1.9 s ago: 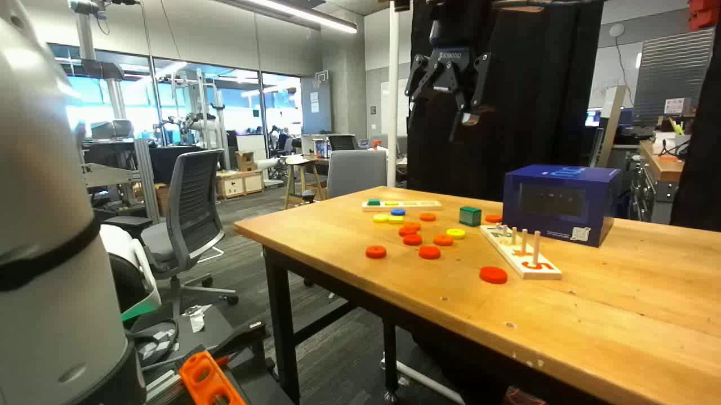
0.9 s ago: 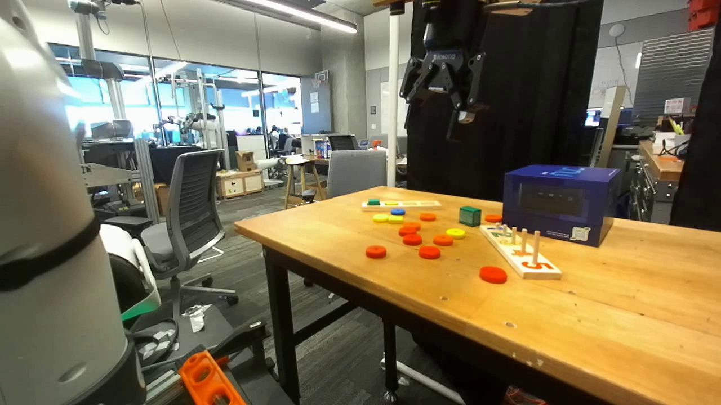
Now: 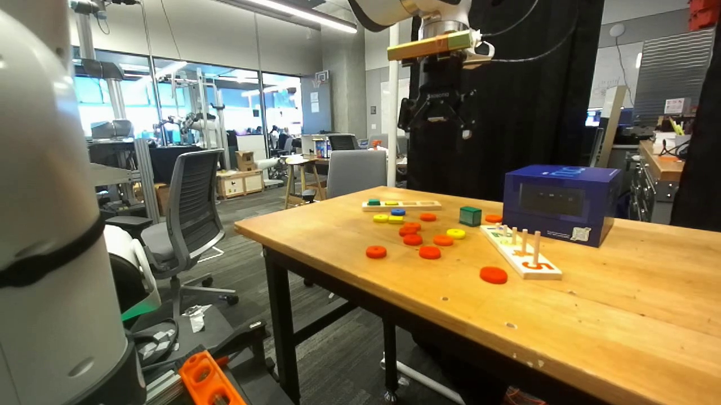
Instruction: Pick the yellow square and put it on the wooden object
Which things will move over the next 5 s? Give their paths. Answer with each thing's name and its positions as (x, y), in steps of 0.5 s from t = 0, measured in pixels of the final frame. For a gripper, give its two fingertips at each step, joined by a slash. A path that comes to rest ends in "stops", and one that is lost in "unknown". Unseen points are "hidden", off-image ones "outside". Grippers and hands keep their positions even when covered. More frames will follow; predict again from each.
yellow square block: (395, 219) (395, 219) (395, 219) (395, 219) (395, 219) (395, 219) (398, 219) (403, 219) (408, 218) (405, 203) (406, 191)
gripper: (460, 151)/(415, 152) (459, 175)/(416, 173) (443, 189)/(404, 184) (431, 209)/(393, 203) (425, 219)/(388, 214) (421, 223)/(385, 219) (424, 223)/(388, 218) (420, 224)/(401, 222) (418, 222)/(404, 221) (413, 208)/(398, 207) (413, 191)/(399, 190)

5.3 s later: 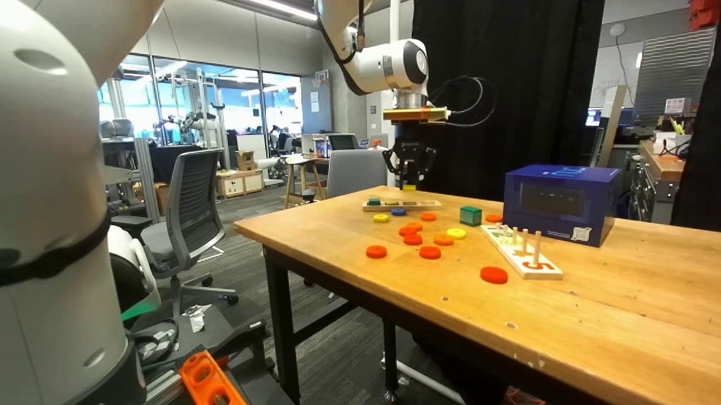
yellow square block: (409, 188) (412, 192) (410, 194) (412, 200) stops
gripper: (418, 190)/(404, 190) (421, 194)/(408, 194) (418, 196)/(405, 196) (419, 202)/(406, 203) (421, 202)/(408, 203) (426, 201)/(404, 202) (431, 193)/(400, 194) (444, 160)/(409, 164) (460, 154)/(420, 159) (451, 185)/(408, 186) (433, 192)/(389, 192)

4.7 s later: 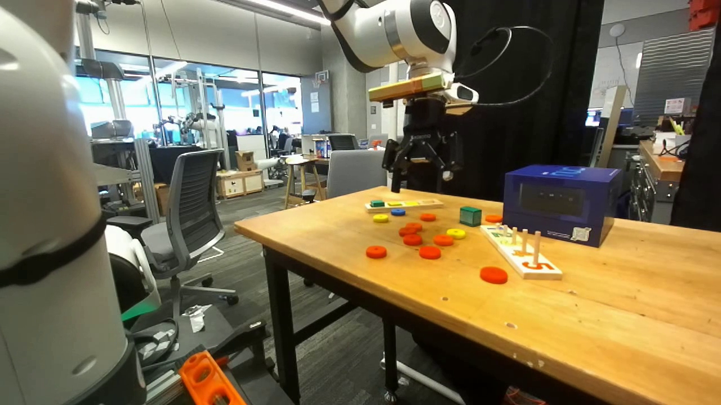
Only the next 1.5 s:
gripper: (441, 193)/(398, 193) (429, 186)/(382, 188) (429, 175)/(375, 176) (427, 176)/(372, 174)

